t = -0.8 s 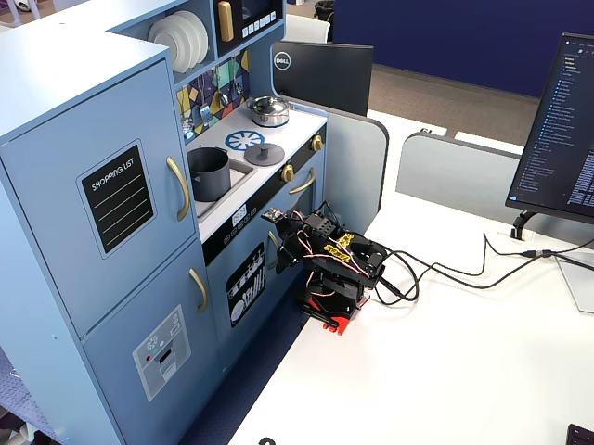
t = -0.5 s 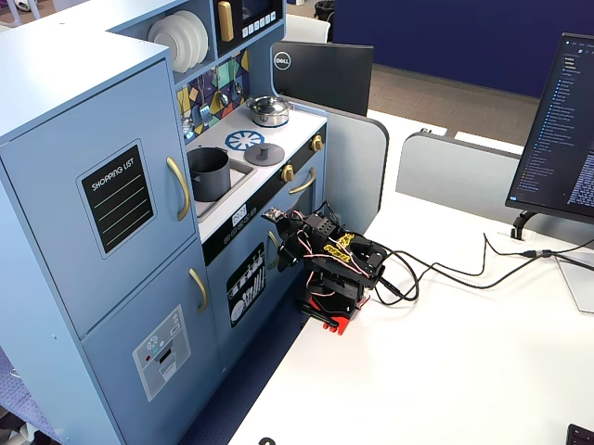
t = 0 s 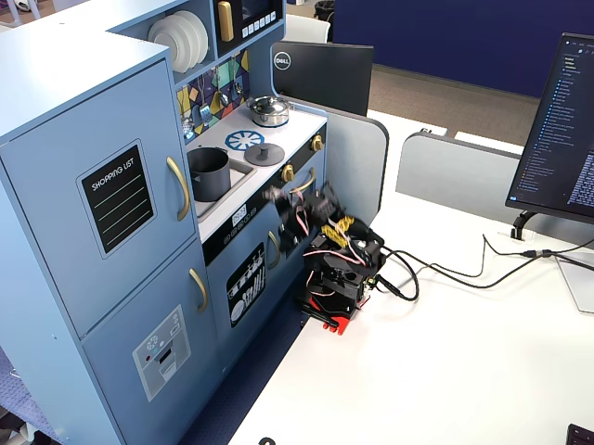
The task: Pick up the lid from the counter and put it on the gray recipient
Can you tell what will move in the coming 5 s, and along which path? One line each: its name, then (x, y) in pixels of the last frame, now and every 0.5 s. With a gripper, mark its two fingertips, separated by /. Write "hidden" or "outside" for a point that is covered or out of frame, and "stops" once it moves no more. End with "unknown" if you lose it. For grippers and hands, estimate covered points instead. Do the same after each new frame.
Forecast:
gray round lid: (265, 154) (265, 154) (265, 154) (265, 154) (265, 154) (264, 153) (262, 152) (257, 143) (231, 137) (211, 151) (206, 158)
black robot gripper: (286, 259)/(283, 255) (266, 171)/(268, 168) (259, 154)/(265, 151) (256, 155)/(264, 152) (254, 155)/(265, 151) (254, 153)/(266, 149) (255, 150)/(263, 146) (253, 140)/(259, 137) (227, 134)/(232, 131) (205, 149)/(210, 145) (200, 157)/(206, 151)

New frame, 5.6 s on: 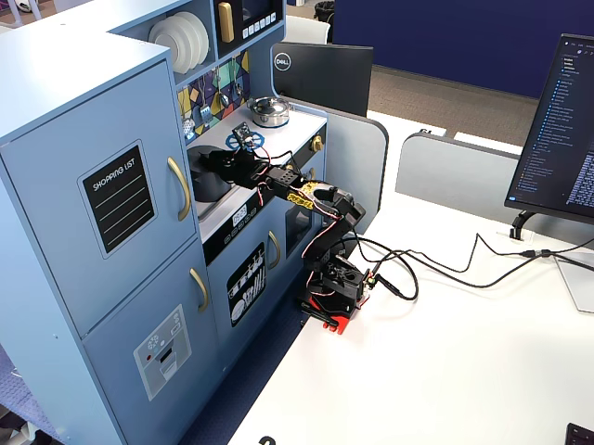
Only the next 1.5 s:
black robot gripper: (200, 160)/(210, 152) (241, 184)/(246, 177) (265, 232)/(266, 226) (277, 266)/(275, 262)

